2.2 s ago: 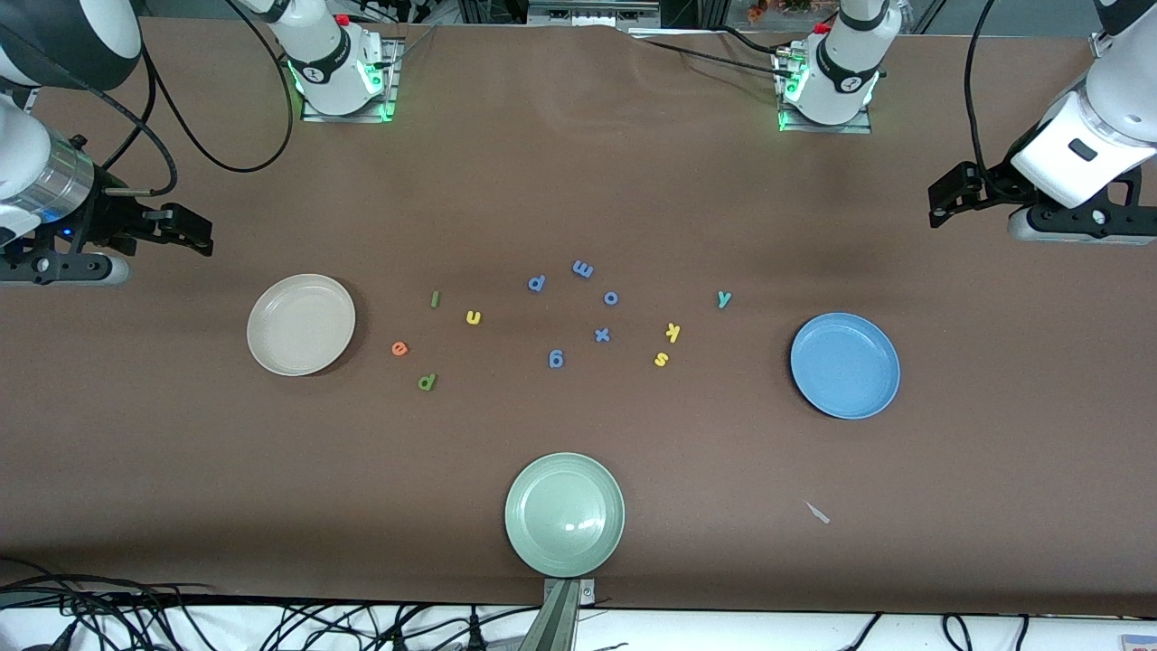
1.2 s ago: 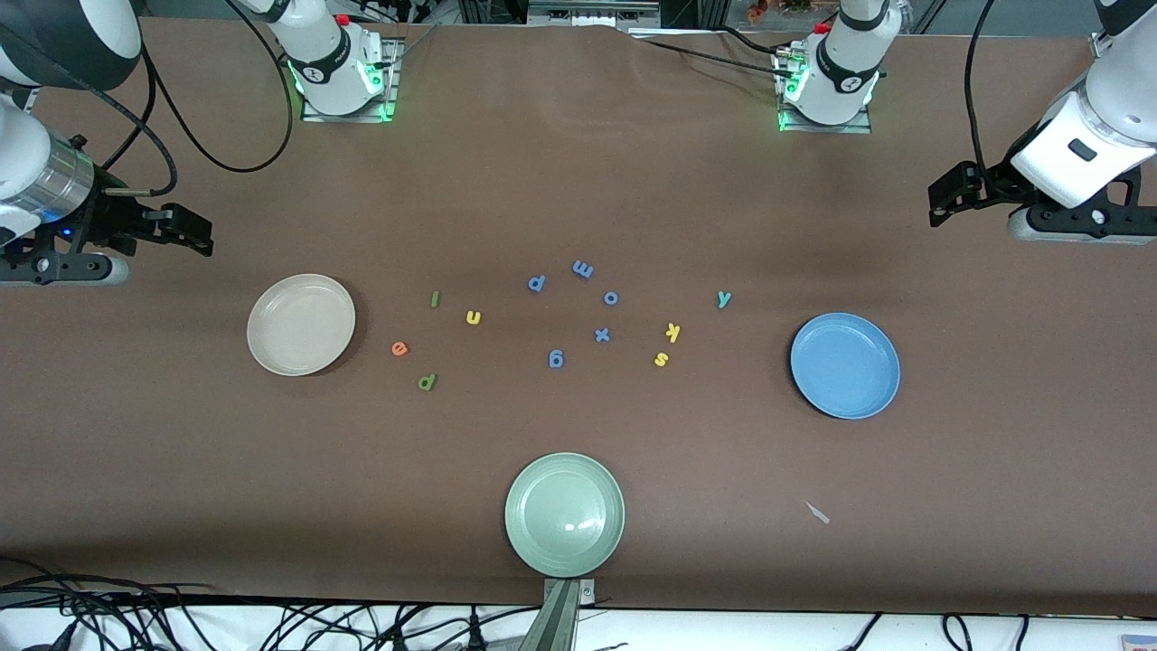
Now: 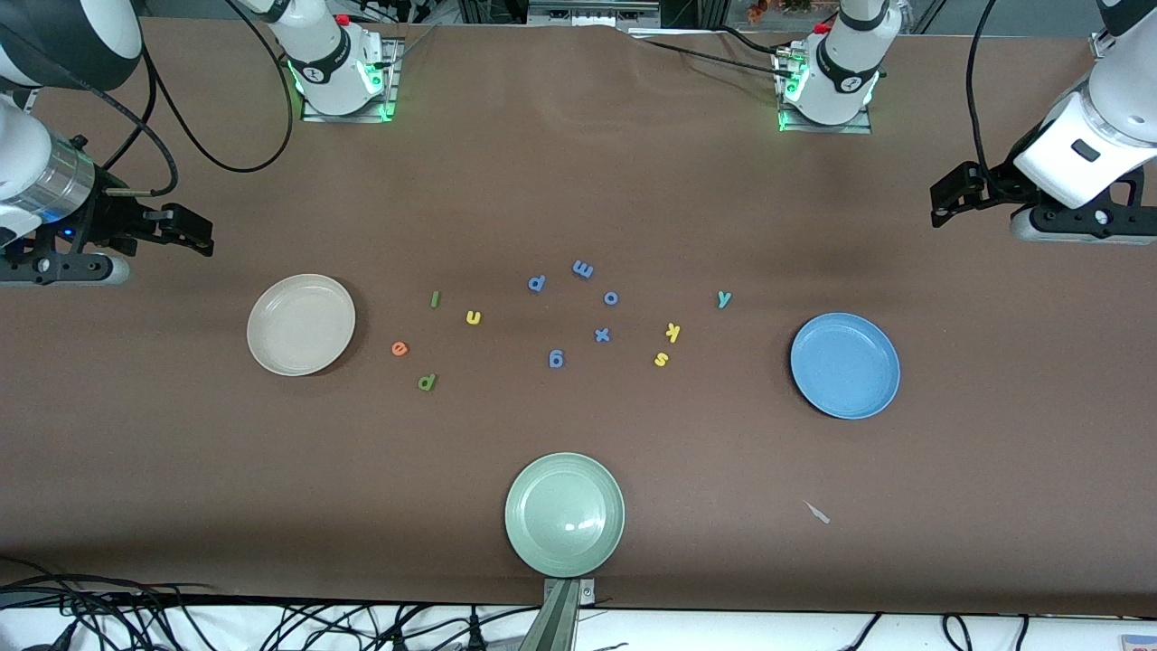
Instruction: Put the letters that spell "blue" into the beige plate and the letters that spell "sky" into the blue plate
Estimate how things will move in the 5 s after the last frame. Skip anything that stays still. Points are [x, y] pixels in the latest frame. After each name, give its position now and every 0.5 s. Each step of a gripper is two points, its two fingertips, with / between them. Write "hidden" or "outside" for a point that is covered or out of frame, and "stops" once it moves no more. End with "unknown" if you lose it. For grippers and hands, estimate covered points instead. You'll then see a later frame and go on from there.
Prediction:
robot's right gripper: [139, 250]/[208, 250] [139, 251]/[208, 251] [139, 253]/[209, 253] [139, 254]/[209, 254] [140, 254]/[209, 254] [140, 254]/[209, 254] [140, 254]/[209, 254] [143, 254]/[212, 253] [151, 259]/[220, 258] [196, 277]/[262, 273] [292, 321]/[350, 320]

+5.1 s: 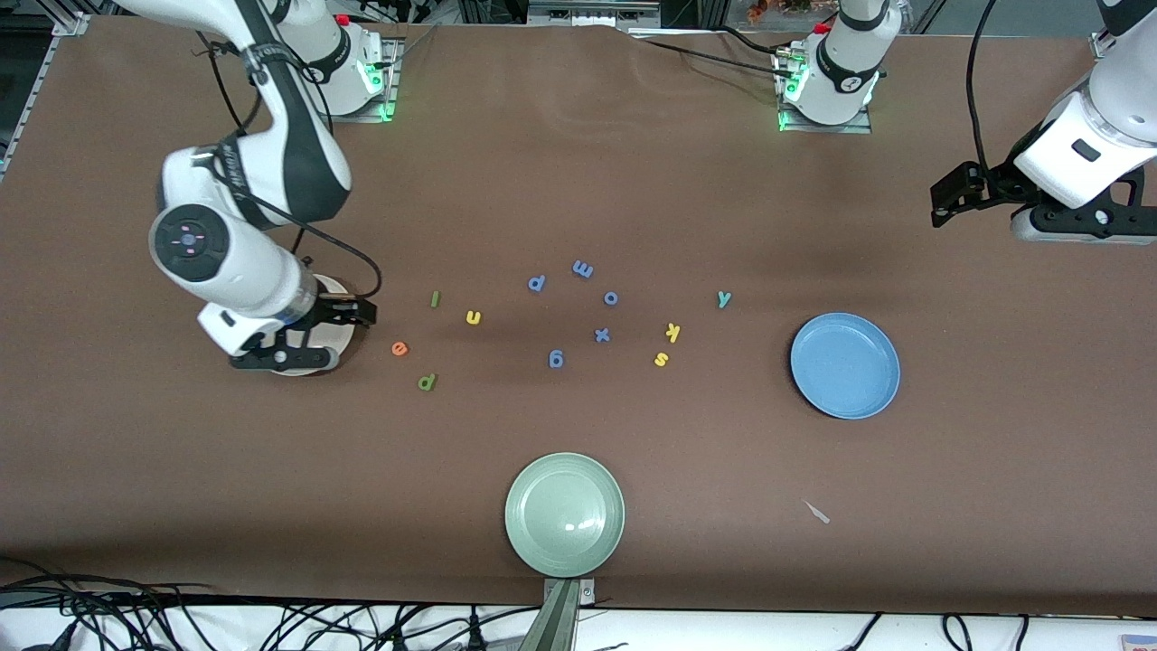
robot's left gripper: [935, 220]/[1007, 222] [935, 220]/[1008, 222] [935, 220]/[1008, 222] [935, 220]/[1008, 222] [935, 220]/[1008, 222] [935, 220]/[1008, 222] [926, 224]/[997, 227] [800, 266]/[860, 280] [697, 300]/[747, 321] [654, 313]/[696, 335] [657, 317]/[687, 333]
robot's right gripper: [304, 323]/[361, 323] [369, 306]/[418, 310] [396, 292]/[441, 297] [411, 296]/[452, 300] [424, 299]/[441, 301] [423, 304]/[427, 305] [336, 320]/[341, 320] [306, 327]/[332, 325] [316, 339]/[367, 334] [374, 354]/[422, 347] [384, 351]/[430, 345]

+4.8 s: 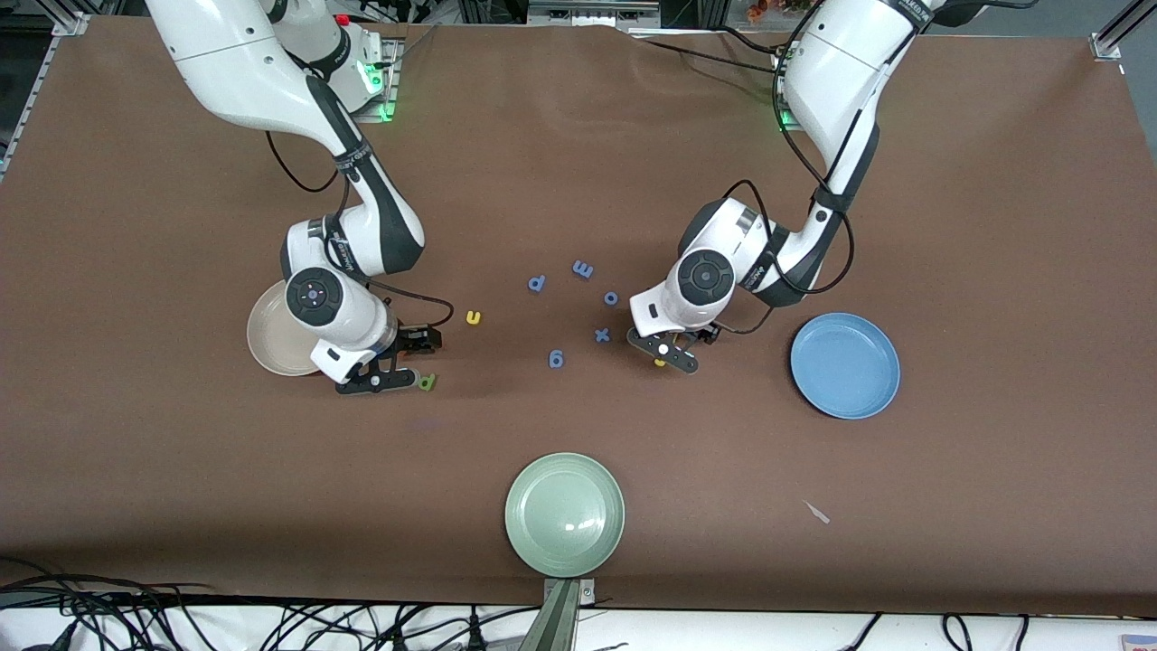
orange letter e: [400, 347] [400, 347] [400, 347] [400, 347] hidden hidden [313, 356] hidden [313, 356] stops
robot's left gripper: [655, 312]/[692, 332] [664, 324]/[683, 334] [686, 321]/[697, 327] [765, 328]/[777, 335] [818, 340]/[828, 348] [815, 340]/[841, 361] [759, 316]/[801, 345] [705, 331]/[753, 350] [641, 339]/[682, 361] [653, 347]/[678, 361] [656, 351]/[666, 357]
robot's right gripper: [383, 355]/[430, 348] [385, 349]/[429, 343] [387, 351]/[419, 346] [393, 351]/[409, 349] [384, 357]/[399, 355] [308, 353]/[323, 350] [292, 352]/[333, 349] [347, 356]/[395, 361] [393, 367]/[437, 379] [406, 370]/[448, 383] [421, 380]/[437, 385]

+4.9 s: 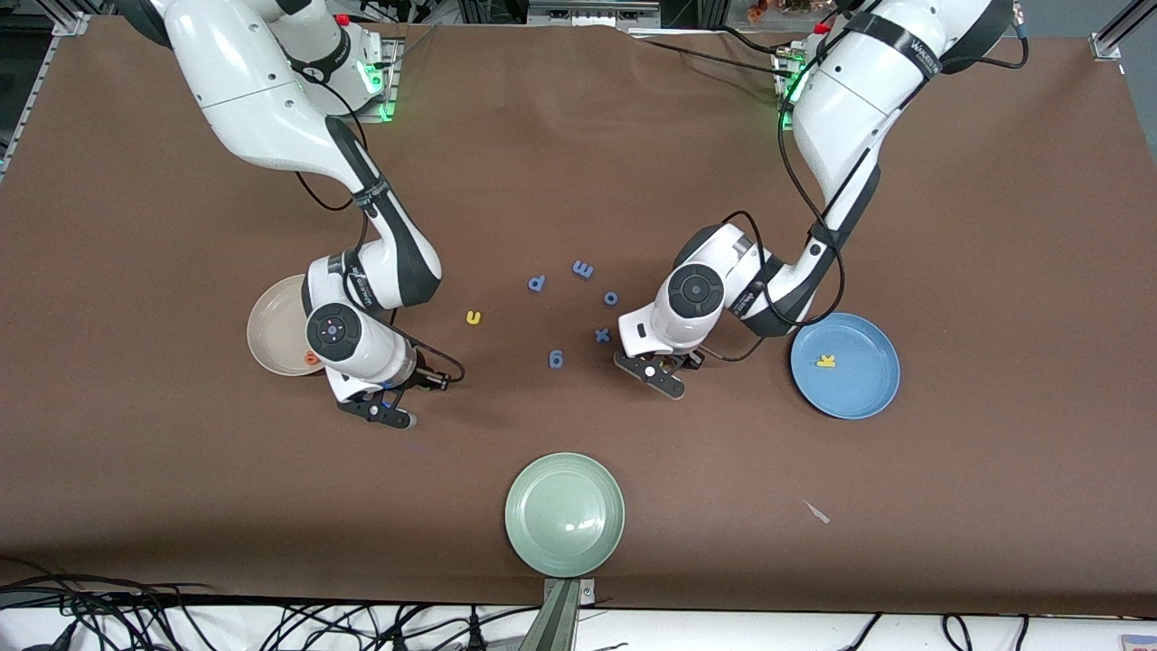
robot's left gripper: [655, 350]/[666, 356] [693, 354]/[704, 359] [759, 349]/[769, 356] [789, 349]/[798, 356] [821, 348]/[830, 357] [771, 318]/[806, 346] [719, 296]/[760, 320] [706, 284]/[742, 305] [712, 286]/[735, 300] [722, 293]/[732, 299] [768, 303]/[780, 310]
robot's right gripper: [418, 378]/[440, 385] [416, 384]/[429, 387] [356, 360]/[370, 360] [290, 320]/[304, 318] [294, 316]/[339, 314] [369, 317]/[419, 321] [441, 311]/[487, 318] [449, 311]/[493, 318] [461, 316]/[491, 320] [471, 320]/[483, 321] [408, 327]/[422, 327]

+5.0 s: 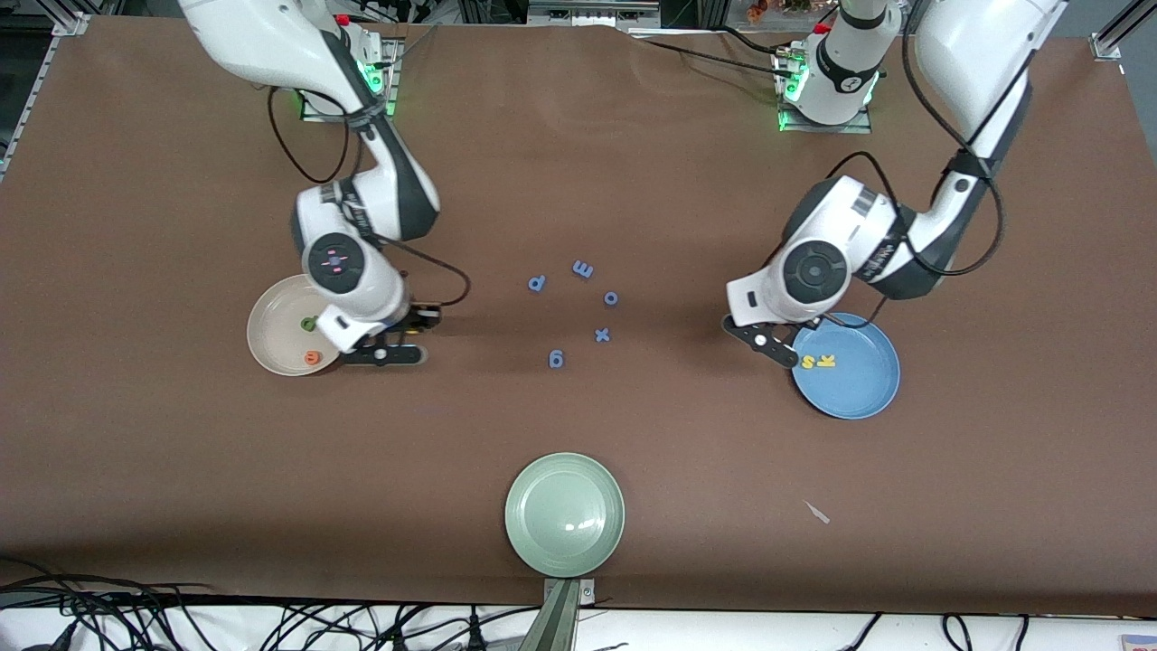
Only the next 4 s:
robot's left gripper: [768, 303]/[780, 310] [823, 320]/[834, 328] [830, 329]/[841, 337] [832, 336]/[844, 344] [819, 329]/[855, 356] [845, 325]/[897, 357] [892, 297]/[956, 327] [955, 271]/[1030, 292] [937, 237]/[1009, 240]
robot's right gripper: [408, 327]/[422, 327] [319, 329]/[333, 327] [282, 332]/[317, 328] [251, 314]/[308, 305] [225, 280]/[290, 276] [224, 264]/[288, 257] [182, 247]/[246, 243] [144, 230]/[211, 229] [133, 238]/[203, 237]

